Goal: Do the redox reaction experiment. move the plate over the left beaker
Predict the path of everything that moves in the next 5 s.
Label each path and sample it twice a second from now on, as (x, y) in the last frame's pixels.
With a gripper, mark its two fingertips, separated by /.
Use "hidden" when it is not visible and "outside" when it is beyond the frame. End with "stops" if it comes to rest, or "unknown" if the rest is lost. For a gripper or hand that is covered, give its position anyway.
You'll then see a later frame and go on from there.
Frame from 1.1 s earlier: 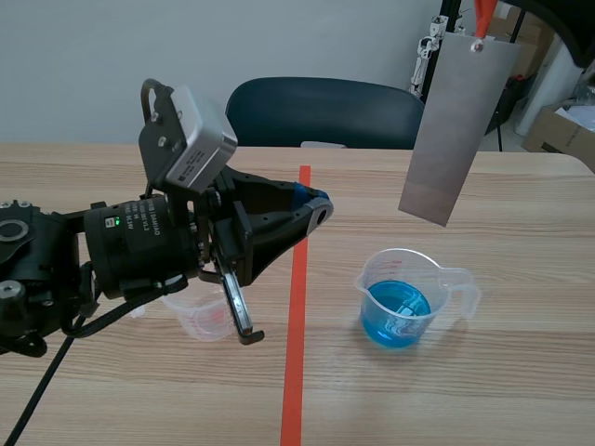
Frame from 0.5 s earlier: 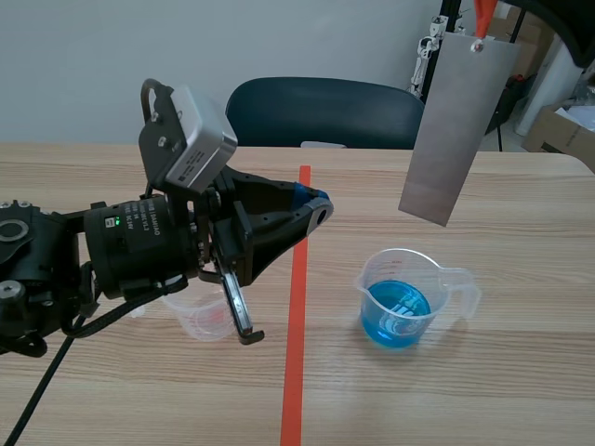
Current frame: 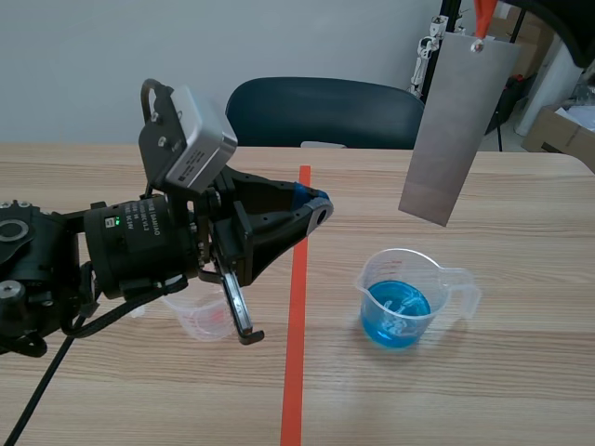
metal plate with orange strap: (453, 126) (453, 126) (444, 130) (394, 131) (343, 132) (292, 133) (224, 135) (168, 151) (151, 175) (159, 177) (159, 172)
left gripper: (327, 197)/(331, 207) (276, 222)/(294, 268) (144, 221)/(164, 304) outside outside outside outside outside outside outside outside
right gripper: outside outside outside outside outside (270, 1)/(277, 0) (181, 1)/(189, 0) (99, 8)/(107, 4) (64, 25)/(72, 17) (74, 33)/(82, 25) (72, 27)/(80, 19)

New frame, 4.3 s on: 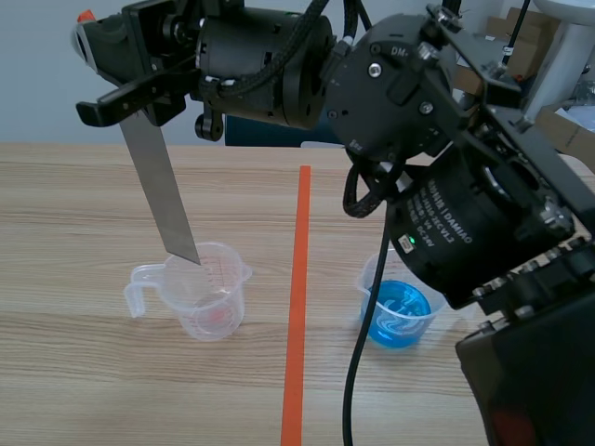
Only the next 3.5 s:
metal plate with orange strap: (159, 179) (159, 174) (159, 169) stops
right gripper: (74, 35)/(83, 27) (72, 29)/(81, 21) (71, 23)/(79, 15) (70, 20)/(78, 13) (70, 20)/(78, 13) (71, 23)/(80, 15) stops

